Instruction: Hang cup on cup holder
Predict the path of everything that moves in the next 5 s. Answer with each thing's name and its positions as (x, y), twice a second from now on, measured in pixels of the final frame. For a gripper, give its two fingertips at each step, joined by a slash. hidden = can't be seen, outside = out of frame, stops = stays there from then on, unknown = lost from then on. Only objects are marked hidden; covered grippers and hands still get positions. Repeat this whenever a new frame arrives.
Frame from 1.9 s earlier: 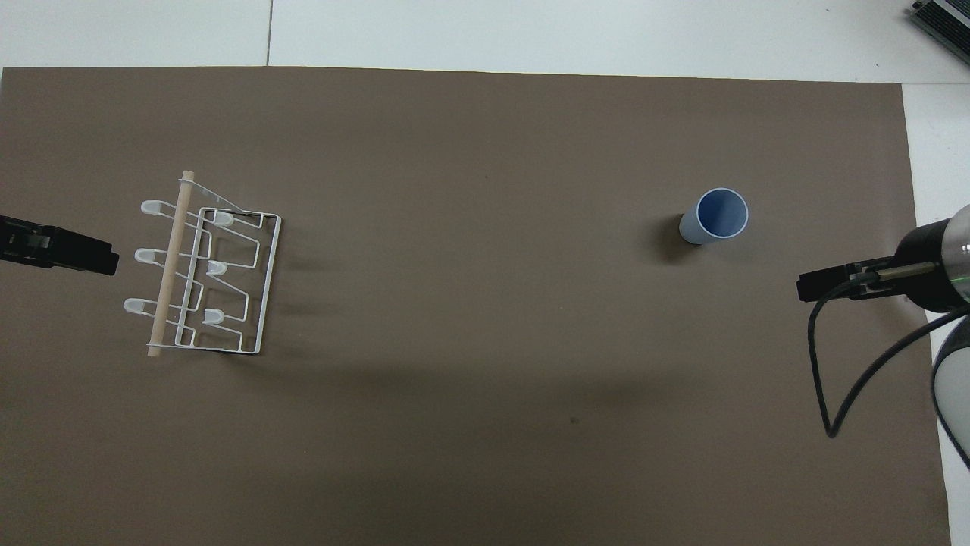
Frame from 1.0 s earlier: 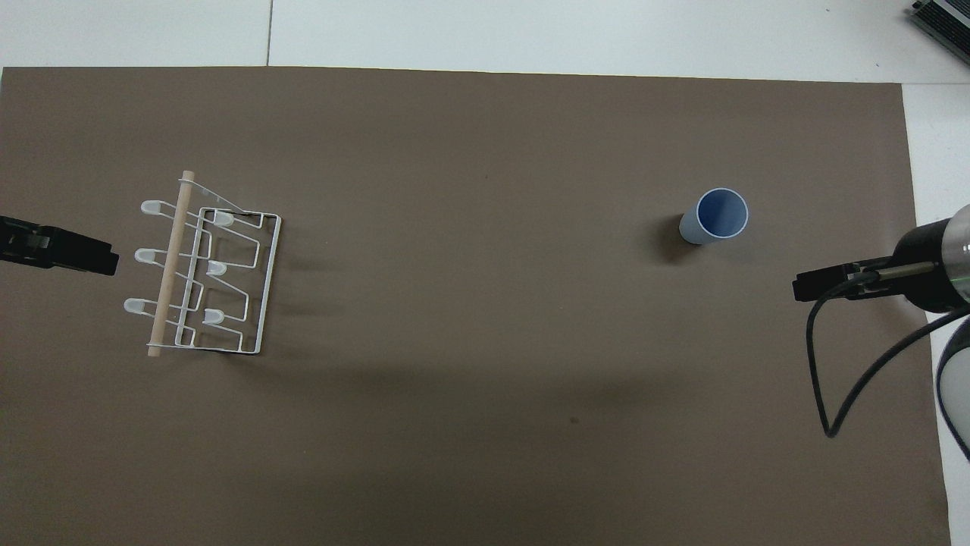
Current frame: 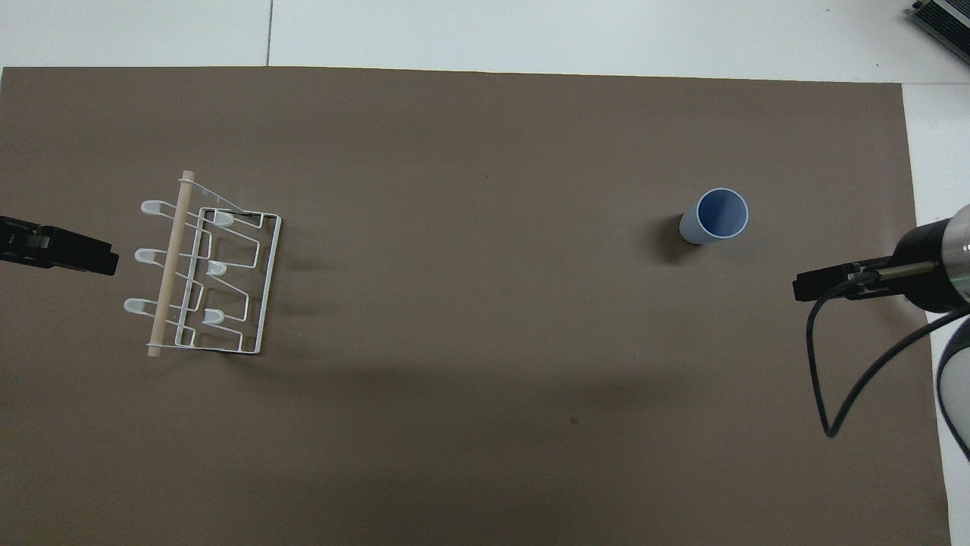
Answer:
robot's right gripper: (878, 282)/(800, 290) (878, 282)/(800, 290) (878, 282)/(800, 290) (878, 282)/(800, 290) (878, 282)/(801, 290) (887, 282)/(809, 289) (887, 282)/(809, 289) (884, 280)/(806, 287) (893, 277)/(814, 283) (903, 277)/(824, 282) (856, 235)/(779, 244)

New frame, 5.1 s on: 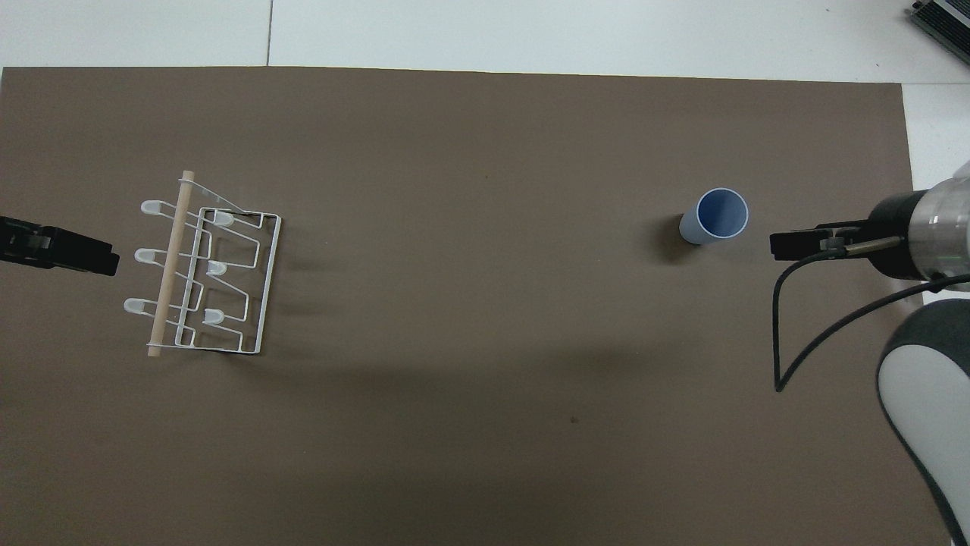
blue cup: (714, 217) (714, 217) (714, 218) (714, 220) (714, 224) (713, 227) (719, 222) (759, 231) (705, 251) (631, 268) (495, 315)
robot's left gripper: (107, 263)/(20, 250) (108, 264)/(21, 251) (109, 265)/(22, 252) (109, 265)/(23, 252) (109, 265)/(23, 252) (109, 265)/(23, 252) (110, 264)/(24, 252) (106, 267)/(20, 255) (118, 270)/(36, 259) (125, 273)/(44, 259) (136, 276)/(71, 238)
robot's right gripper: (839, 234)/(765, 243) (762, 236)/(703, 243) (725, 229)/(671, 238) (713, 236)/(661, 244) (705, 232)/(681, 235) (693, 233)/(690, 234) (709, 217)/(705, 217) (759, 235)/(755, 235) (675, 259)/(672, 259) (540, 304)/(537, 304) (398, 313)/(393, 312)

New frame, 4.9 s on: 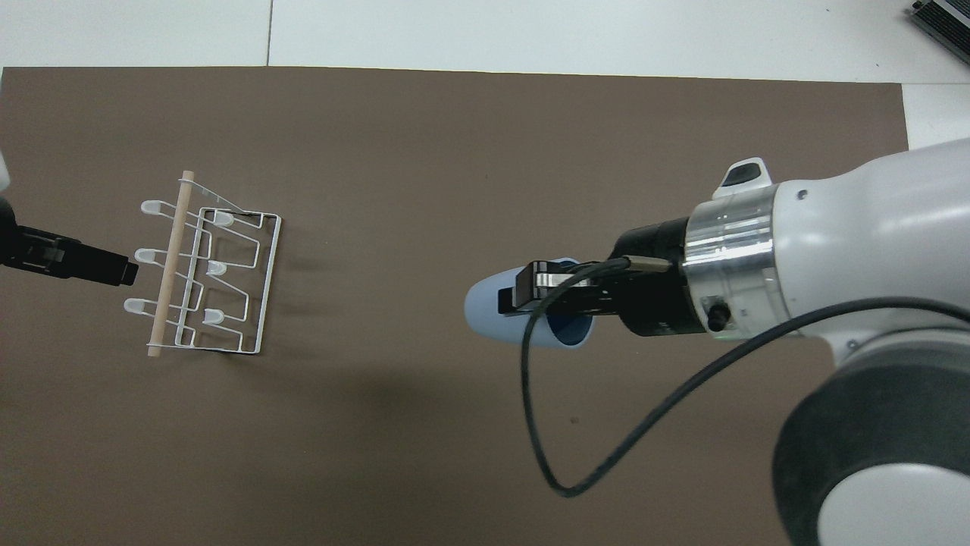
blue cup: (529, 303) (365, 360) (344, 369) (334, 372) (341, 367) (345, 363) (346, 359) (338, 343) (314, 321) (234, 278) (156, 237)
robot's left gripper: (132, 274)/(61, 242) (162, 290)/(124, 225) (182, 335)/(186, 249) (199, 384)/(223, 294) (314, 395)/(328, 304) (336, 397)/(343, 316) (337, 393)/(343, 319) (329, 384)/(331, 312) (258, 345)/(248, 278) (198, 310)/(186, 244) (118, 273)/(110, 207)
robot's right gripper: (416, 306)/(411, 305) (329, 353)/(325, 352) (303, 372)/(298, 370) (307, 359)/(303, 357) (313, 352)/(308, 350) (318, 347)/(313, 345) (319, 344)/(314, 342) (373, 329)/(318, 301) (535, 245)/(485, 229) (712, 215)/(661, 217) (807, 229)/(753, 235)

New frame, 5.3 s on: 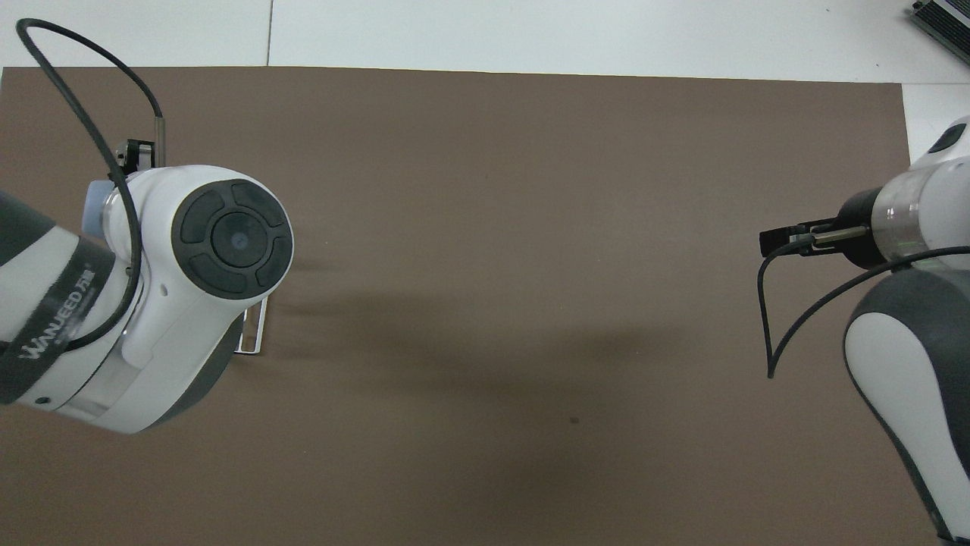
blue cup: (118, 217) (124, 201) (146, 185) (160, 189) (175, 193) (218, 220) (239, 235) stops
robot's left gripper: (120, 245)/(119, 181) (128, 215)/(133, 155) (126, 210)/(138, 153) (141, 213)/(152, 159) (150, 222)/(165, 154) (148, 229)/(152, 158) (167, 271)/(141, 198) (146, 307)/(91, 244) (117, 298)/(36, 260) (83, 287)/outside (72, 274)/outside
robot's right gripper: (821, 238)/(764, 244) (878, 242)/(811, 246) (897, 241)/(817, 245) stops

